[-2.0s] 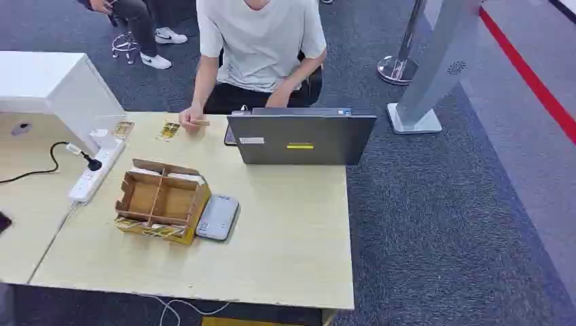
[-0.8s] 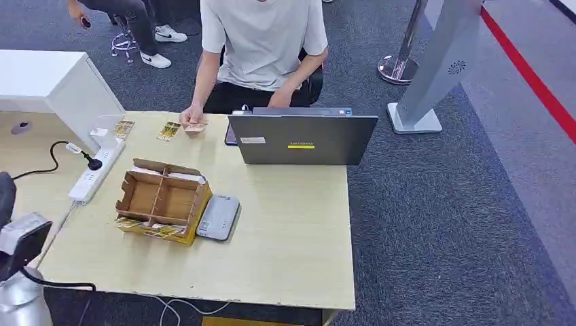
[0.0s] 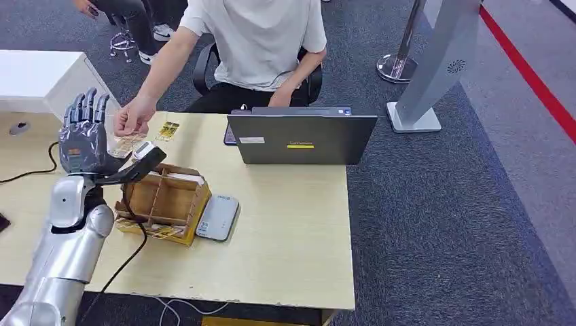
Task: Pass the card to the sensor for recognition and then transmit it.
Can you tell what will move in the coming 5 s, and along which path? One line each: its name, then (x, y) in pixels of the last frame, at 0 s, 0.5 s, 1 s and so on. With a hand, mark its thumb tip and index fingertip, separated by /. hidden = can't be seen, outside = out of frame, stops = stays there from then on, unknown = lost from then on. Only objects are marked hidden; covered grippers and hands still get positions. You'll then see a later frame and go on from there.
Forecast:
pale orange printed card: (129, 144) (143, 143) (151, 138) (153, 141) (154, 144) (159, 132) (166, 133) (177, 143) (197, 167) (207, 181) (209, 189)
robot hand: (132, 152)/(105, 95) (148, 140)/(141, 109) (149, 134)/(148, 120) (154, 141)/(145, 108) (159, 148)/(141, 95) (154, 134)/(152, 117) (162, 135)/(163, 127) (174, 145)/(176, 136) (195, 170)/(199, 159) (206, 184)/(210, 172) (207, 191)/(213, 179)
human hand on the left: (127, 132)/(119, 135) (144, 136)/(138, 139) (154, 131)/(146, 135) (155, 133)/(147, 136) (156, 135)/(148, 138) (157, 127)/(151, 131) (191, 120)/(189, 127) (224, 114)/(226, 124) stops
human hand on the right: (269, 104)/(271, 112) (269, 104)/(271, 112) (269, 104)/(271, 112) (269, 104)/(271, 112) (269, 104)/(271, 112) (269, 104)/(270, 111) (259, 93)/(257, 100) (245, 71)/(240, 77) (226, 21)/(221, 22) (218, 2)/(211, 1) (218, 2)/(211, 1)

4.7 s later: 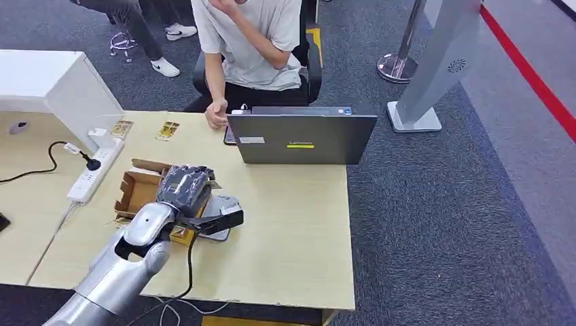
pale orange printed card: (208, 184) (209, 192) (210, 200) (213, 195) (215, 178) (203, 136) (206, 100) (207, 105) (196, 127) (191, 140) (195, 140)
robot hand: (207, 186)/(212, 175) (208, 194)/(214, 183) (209, 202)/(217, 190) (213, 197)/(220, 186) (213, 184)/(218, 172) (200, 142)/(204, 131) (199, 107)/(200, 90) (204, 130)/(208, 102) (207, 180)/(215, 143) (198, 221)/(208, 177) (172, 246)/(182, 202)
human hand on the left: (221, 113)/(226, 122) (221, 113)/(226, 122) (221, 113)/(226, 122) (221, 113)/(226, 122) (209, 118)/(216, 128) (187, 120)/(197, 133) (196, 92)/(199, 106) (200, 89)/(196, 99) (187, 113)/(179, 121) (187, 125)/(180, 131) (208, 117)/(208, 126)
human hand on the right: (217, 3)/(210, 1) (219, 2)/(212, 1) (221, 2)/(215, 0) (224, 1)/(218, 0) outside outside (253, 72)/(253, 80) (255, 78)/(254, 86) (258, 88)/(257, 95) (260, 94)/(258, 102) (260, 96)/(258, 103)

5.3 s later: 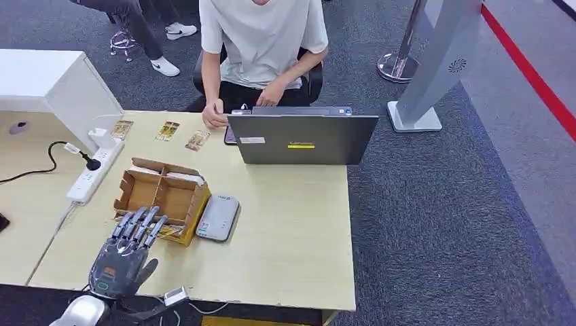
gold printed card: (160, 231) (160, 231) (160, 231) (160, 231) (160, 231) (160, 231) (160, 229) (158, 221) (149, 184) (146, 116) (145, 71)
robot hand: (156, 261)/(166, 217) (157, 250)/(164, 206) (165, 242)/(170, 199) (165, 241)/(166, 197) (162, 240)/(159, 193) (159, 240)/(157, 192) (158, 233)/(157, 212) (154, 223)/(153, 213) (155, 186)/(149, 178) (146, 119)/(141, 109) (140, 76)/(135, 63)
human hand on the left: (221, 113)/(225, 122) (222, 114)/(226, 124) (219, 111)/(225, 122) (218, 111)/(225, 121) (218, 111)/(225, 121) (218, 111)/(225, 121) (218, 111)/(225, 121) (219, 111)/(226, 121) (201, 114)/(209, 124) (168, 87)/(171, 100) (148, 66)/(145, 81)
human hand on the right: (260, 97)/(257, 104) (257, 93)/(254, 99) (255, 92)/(251, 97) (254, 90)/(250, 96) (254, 89)/(250, 96) (253, 88)/(249, 94) (252, 90)/(244, 98) (253, 90)/(248, 96) (255, 94)/(252, 100) stops

